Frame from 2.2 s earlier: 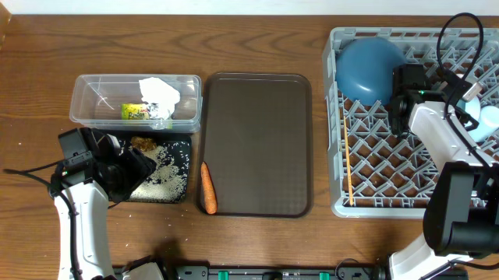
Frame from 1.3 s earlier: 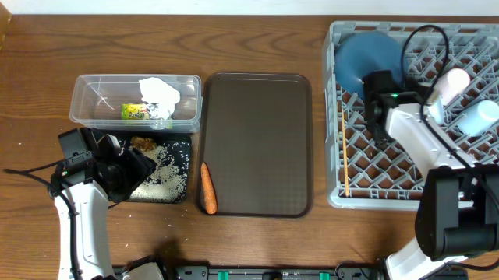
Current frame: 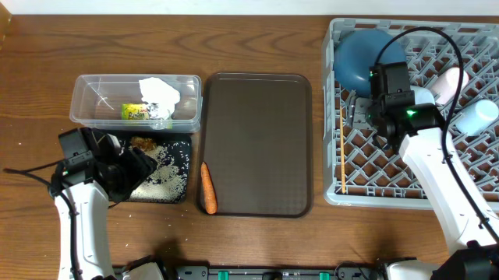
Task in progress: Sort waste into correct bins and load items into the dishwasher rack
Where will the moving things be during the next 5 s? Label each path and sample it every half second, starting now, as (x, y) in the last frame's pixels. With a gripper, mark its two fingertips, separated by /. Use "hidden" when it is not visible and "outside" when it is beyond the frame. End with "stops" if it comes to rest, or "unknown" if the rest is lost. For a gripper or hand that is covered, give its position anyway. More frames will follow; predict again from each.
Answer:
orange carrot: (208, 188) (208, 188) (208, 188) (208, 188) (208, 188) (208, 188) (208, 188) (208, 188) (208, 186) (198, 174) (157, 160)
robot's left gripper: (139, 177)/(156, 161) (163, 166)/(183, 155) (163, 166)/(184, 155) (162, 166)/(183, 155) (161, 166)/(182, 155) (178, 162)/(200, 158) (190, 175)/(214, 173) (201, 190)/(224, 189) (206, 194)/(218, 193) (210, 180)/(216, 180) (142, 156)/(149, 152)
robot's right gripper: (352, 110)/(382, 112) (362, 106)/(383, 106) (375, 113)/(396, 116) (405, 105)/(429, 113) (399, 109)/(425, 117) (353, 111)/(379, 112) stops

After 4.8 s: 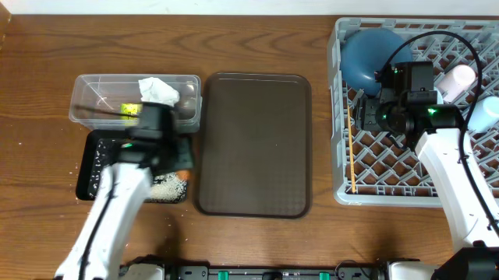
orange carrot: (176, 157) (127, 163) (132, 167) (136, 170) stops
robot's left gripper: (175, 156)/(182, 155) (130, 166)/(135, 161) (128, 173)/(142, 161) (149, 130)/(177, 124) (144, 154)/(177, 150) (135, 184)/(177, 181) (137, 197)/(179, 193) stops
robot's right gripper: (354, 112)/(381, 113) (355, 112)/(382, 113) (354, 111)/(383, 113) (379, 91)/(415, 97) (399, 122)/(437, 135) (393, 152)/(434, 165) (382, 180)/(421, 195) (390, 190)/(431, 207) (383, 160)/(430, 162) (376, 159)/(422, 158) (376, 159)/(423, 158)

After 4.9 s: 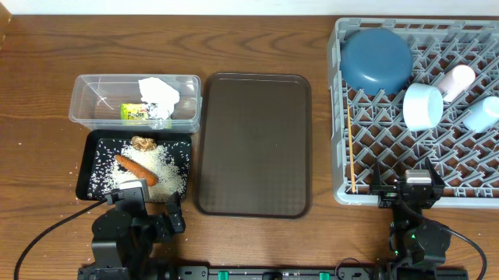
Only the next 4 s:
robot's left gripper: (138, 198)/(179, 194) (138, 198)/(179, 194) (138, 198)/(179, 194) (138, 198)/(179, 194) (138, 198)/(179, 194) (133, 196)/(175, 191) (124, 169)/(164, 161) (123, 163)/(164, 157) (123, 163)/(164, 157)

